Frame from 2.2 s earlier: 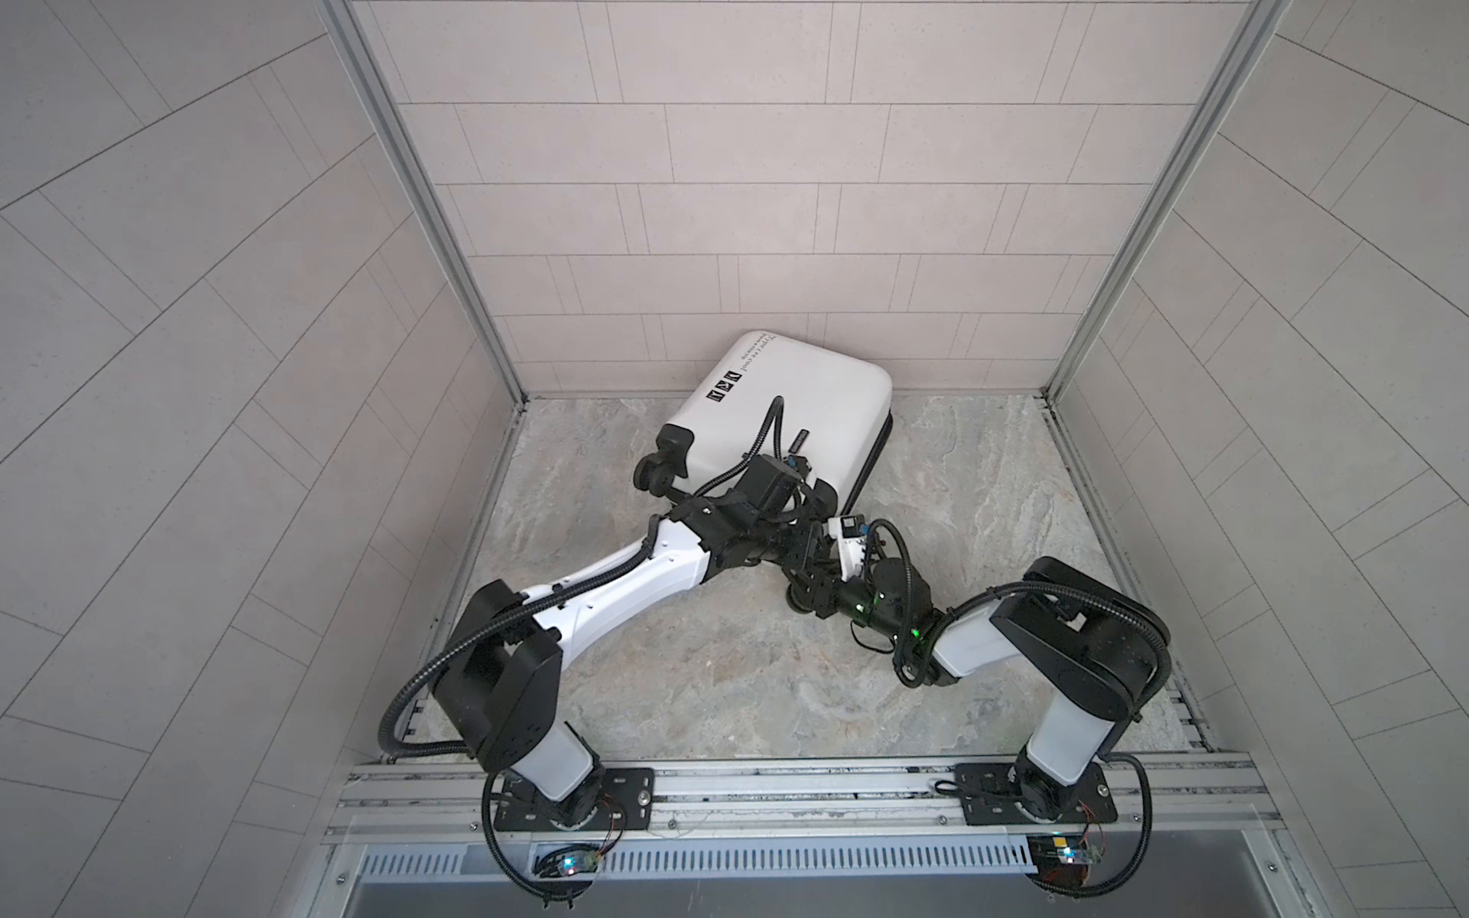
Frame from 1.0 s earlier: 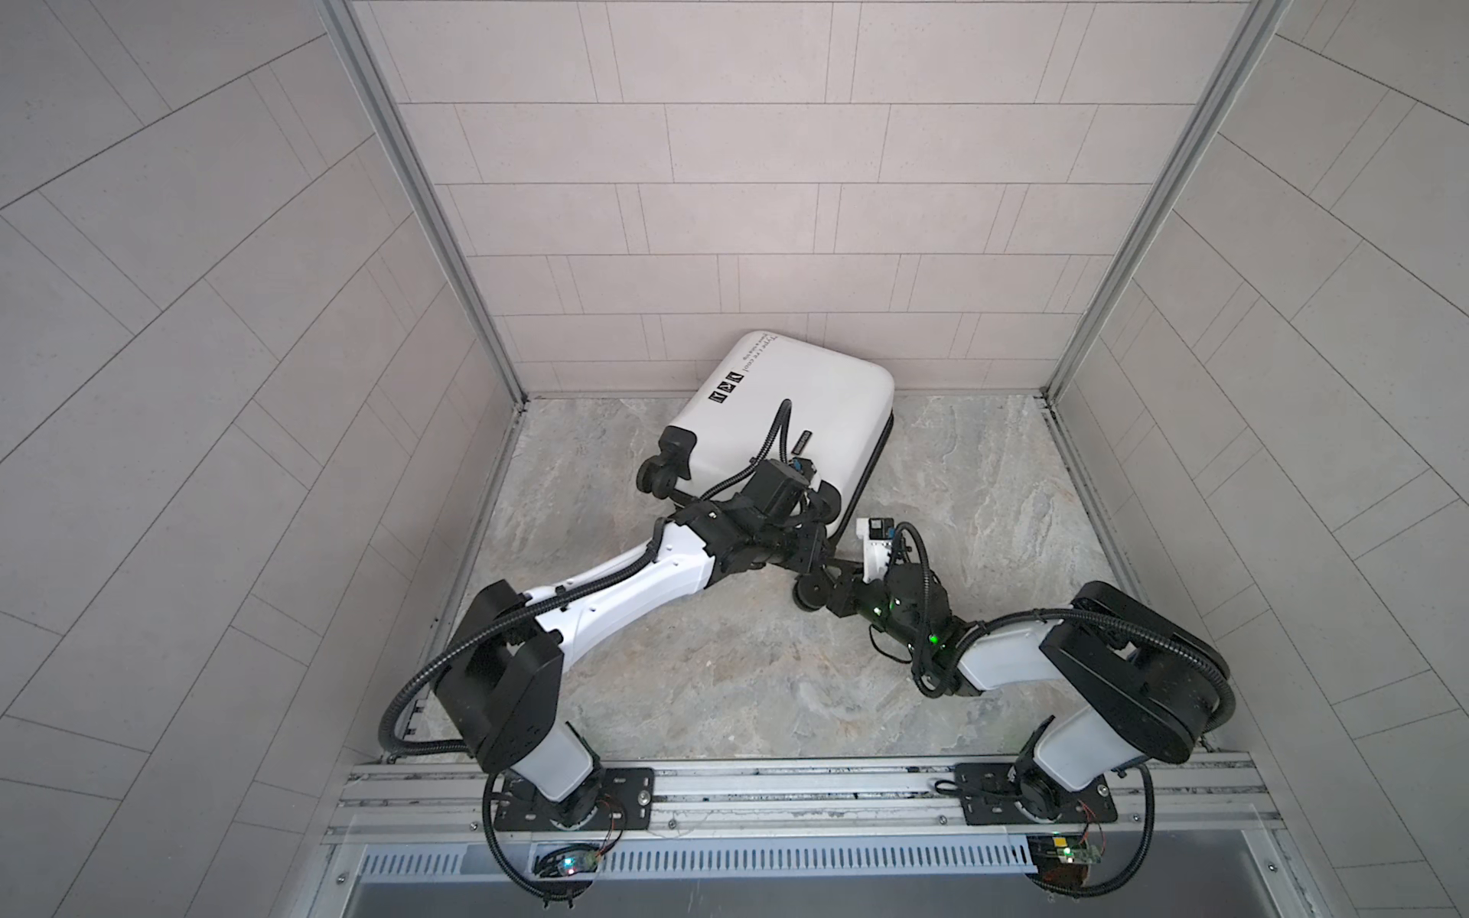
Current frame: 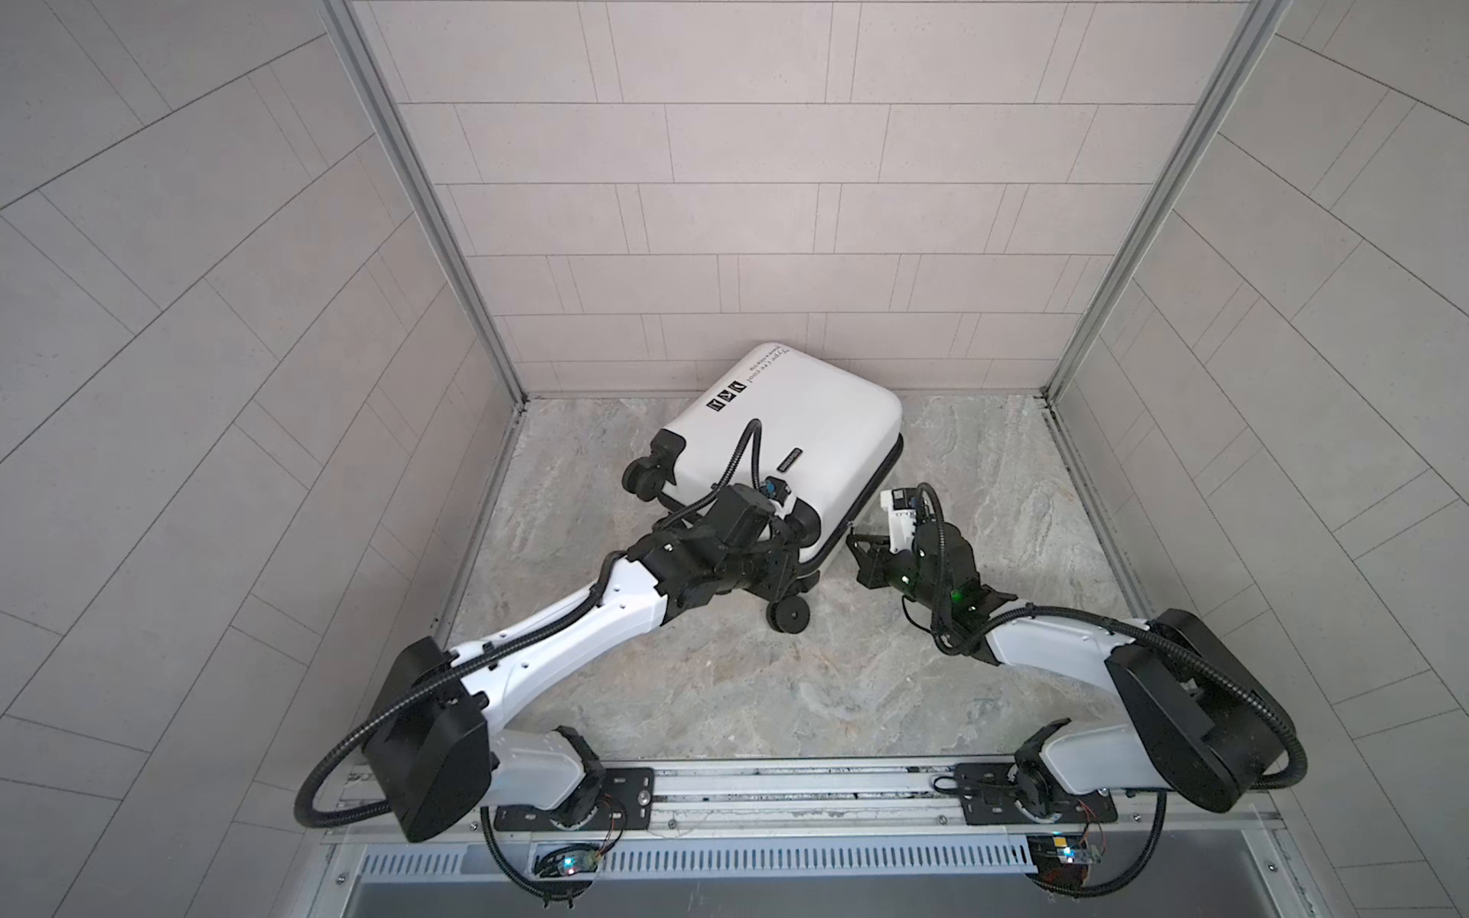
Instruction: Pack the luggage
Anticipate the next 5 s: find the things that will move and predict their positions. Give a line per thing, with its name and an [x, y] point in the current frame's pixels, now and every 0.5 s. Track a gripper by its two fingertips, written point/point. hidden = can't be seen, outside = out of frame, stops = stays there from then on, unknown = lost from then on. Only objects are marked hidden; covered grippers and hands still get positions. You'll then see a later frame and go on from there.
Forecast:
white wheeled suitcase: [778, 461] [766, 480] [750, 492] [736, 494] [732, 496] [732, 496] [731, 497] [723, 503] [724, 506] [744, 502] [790, 498]
left gripper: [801, 567]/[790, 583] [770, 596]/[758, 615] [753, 614]/[737, 633] [742, 612]/[727, 633] [732, 571]/[723, 610] [673, 528]/[664, 570] [666, 506]/[645, 549] [654, 488]/[635, 527] [656, 459]/[642, 496] [682, 421]/[675, 457] [719, 417]/[709, 449]
right gripper: [849, 532]/[847, 539] [881, 504]/[876, 511] [885, 491]/[881, 498] [876, 487]/[873, 495] [893, 480]/[891, 489] [897, 434]/[904, 452] [835, 414]/[856, 440] [822, 442]/[843, 470] [822, 483]/[844, 514] [847, 524]/[868, 558] [891, 493]/[906, 523]

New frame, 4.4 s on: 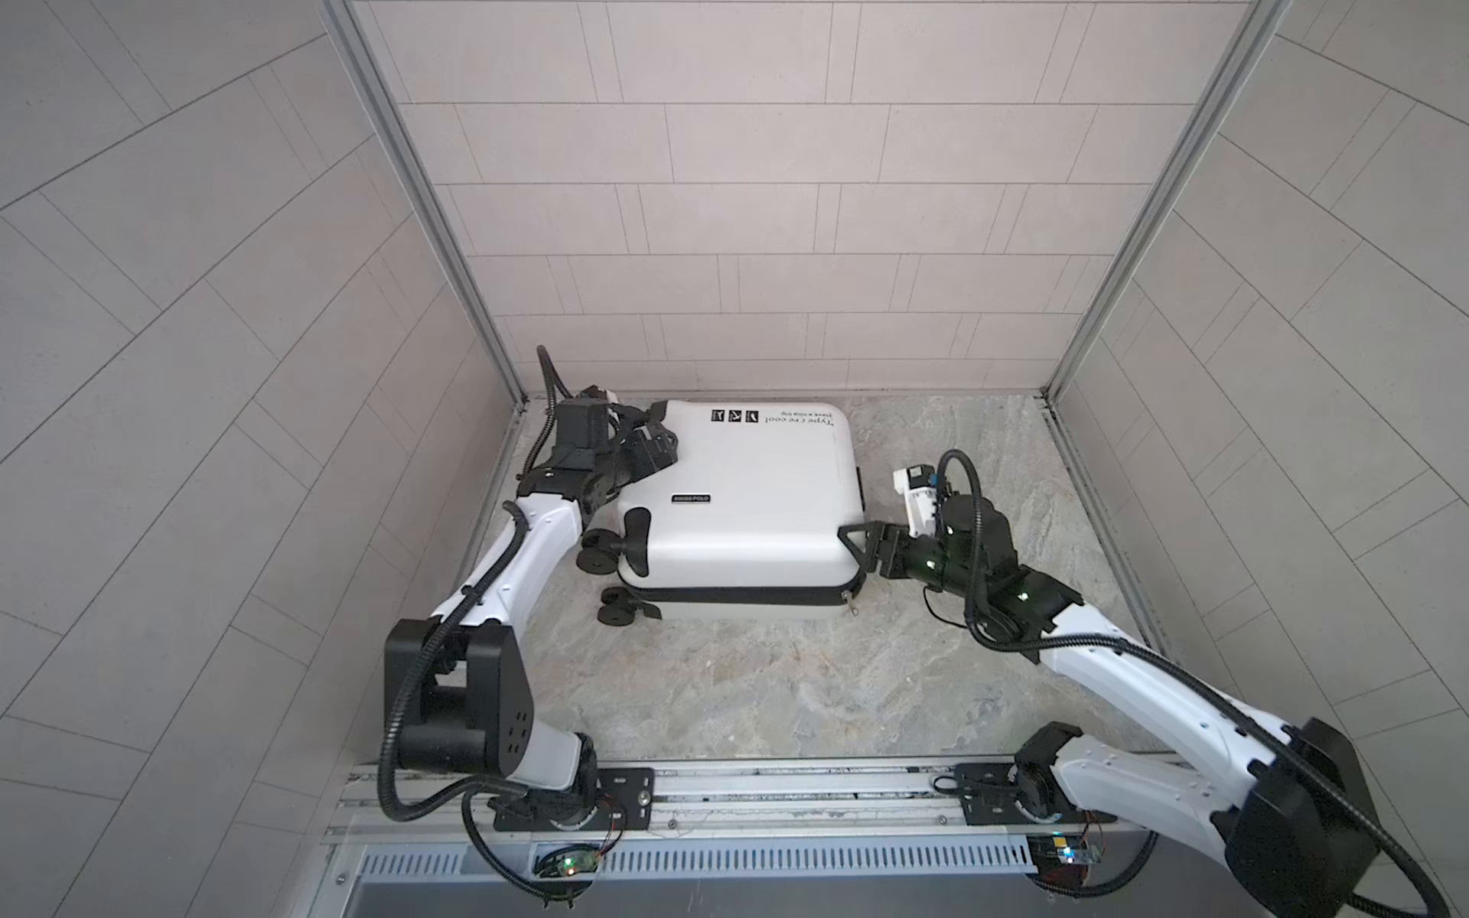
white wheeled suitcase: [734, 503] [780, 499] [826, 496] [826, 496] [826, 496] [783, 493] [753, 489] [741, 483] stops
left gripper: [675, 422]/[668, 459] [712, 418]/[702, 451] [748, 413]/[737, 443] [767, 549]/[755, 583] [764, 562]/[753, 592] [723, 548]/[714, 575] [689, 534]/[684, 559] [667, 522]/[665, 544] [637, 502]/[643, 524] [620, 483]/[631, 502] [628, 470]/[638, 489]
right gripper: [838, 530]/[861, 565] [883, 499]/[899, 530] [927, 468]/[936, 496] [911, 390]/[925, 411] [886, 372]/[909, 395] [859, 396]/[883, 418] [840, 421]/[865, 444] [833, 448]/[858, 475] [827, 476]/[852, 503] [802, 445]/[828, 467] [791, 427]/[820, 449]

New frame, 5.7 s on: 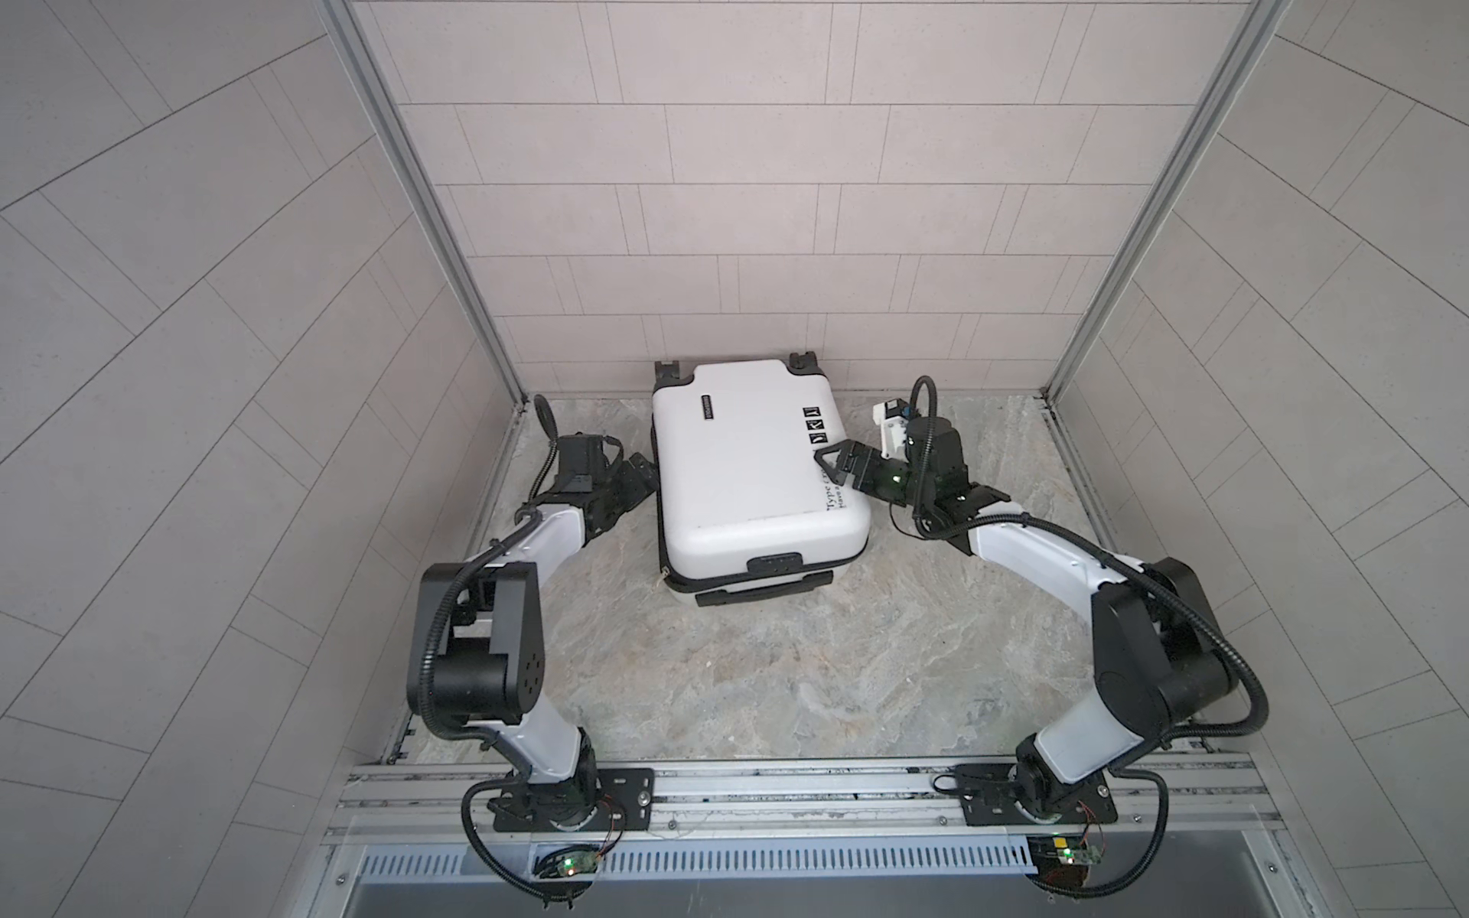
white wheeled suitcase: [755, 477] [803, 479] [823, 482] [826, 485] [828, 488] [821, 475] [813, 457] stops
left gripper: [652, 461]/[659, 480] [698, 458]/[705, 476] [716, 477]/[723, 496] [715, 510]/[722, 530] [714, 544]/[721, 565] [716, 535]/[724, 556] [718, 516]/[728, 537] [720, 522]/[726, 545] [706, 562]/[709, 585] [708, 559]/[705, 582] [712, 552]/[707, 573]
right gripper: [815, 452]/[835, 480] [859, 450]/[880, 476] [892, 470]/[906, 496] [917, 505]/[921, 530] [943, 539]/[936, 565] [938, 529]/[929, 555] [925, 507]/[916, 535] [927, 501]/[916, 527] [918, 506]/[910, 526] stops

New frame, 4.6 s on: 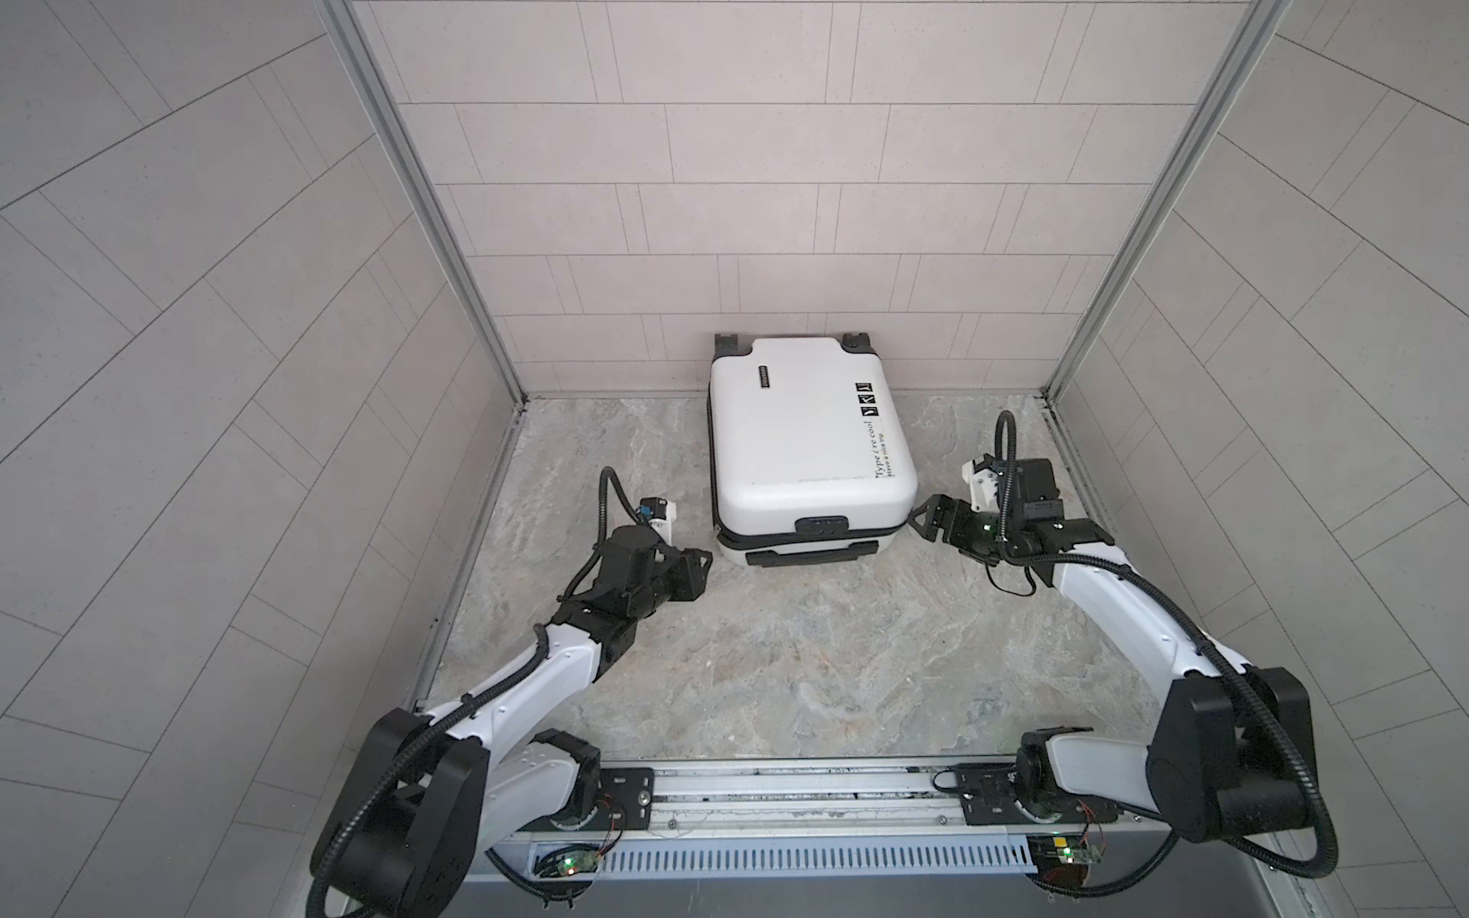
left gripper: [709, 555]/[705, 578] [713, 551]/[708, 571] [716, 546]/[712, 565] [716, 545]/[713, 562] [718, 543]/[716, 559] stops

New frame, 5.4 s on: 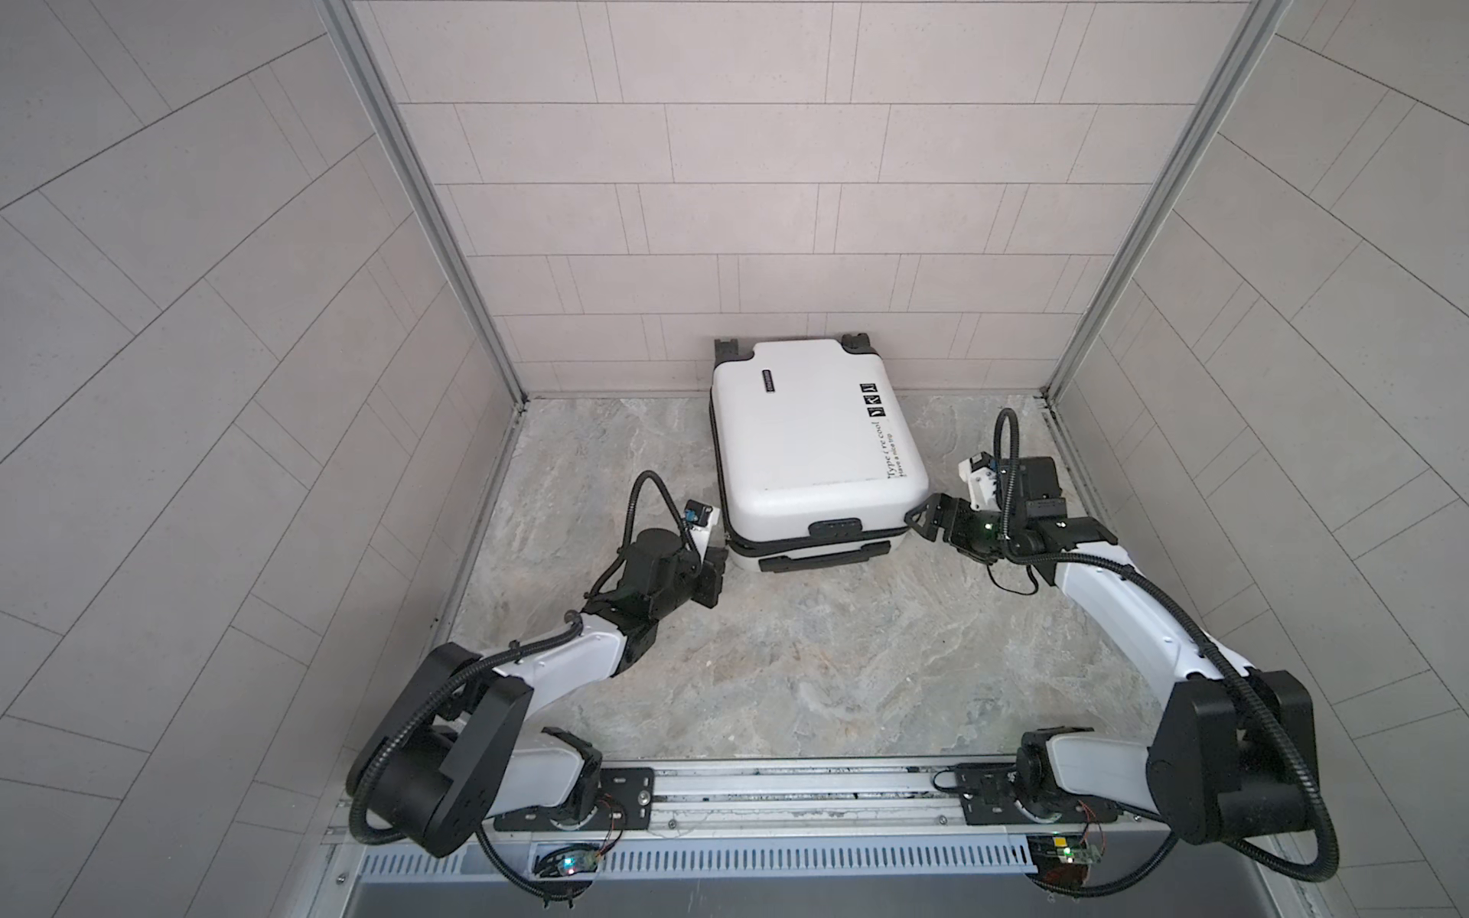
left gripper: [730, 546]/[728, 558] [739, 555]/[734, 565] [767, 571]/[762, 581] [780, 576]/[775, 586] [784, 580]/[779, 590] [782, 584]/[776, 595] [780, 588]/[774, 599] [794, 586]/[787, 598] [819, 588]/[813, 599] [815, 574]/[810, 583] [819, 574]/[815, 583]

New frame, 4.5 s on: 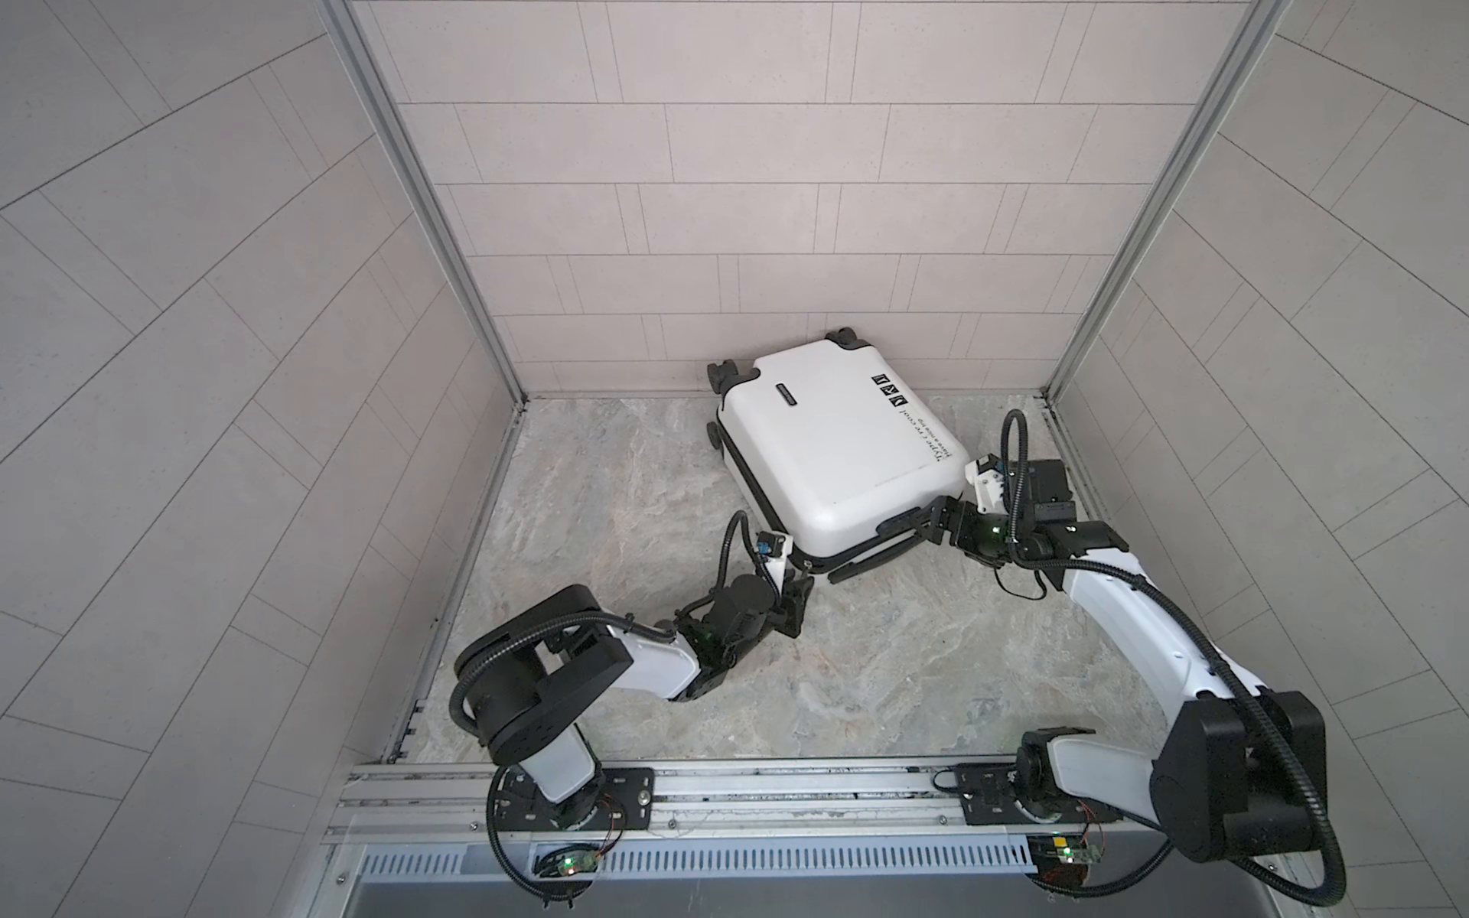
white wheeled suitcase: [835, 454] [838, 454] [838, 454] [837, 454] [833, 454] [822, 453] [810, 452] stops
left gripper: [815, 574]/[810, 583] [819, 574]/[815, 583] [822, 576]/[817, 583] [819, 576]/[815, 582] [804, 573]/[799, 579] [774, 567]/[769, 574] [743, 561]/[738, 568] stops
right gripper: [923, 507]/[916, 528] [923, 507]/[916, 528] [924, 507]/[917, 528] [936, 504]/[928, 526] [957, 488]/[948, 514] [932, 473]/[939, 505] [907, 457]/[929, 495] [893, 450]/[924, 489] [892, 446]/[923, 484] stops

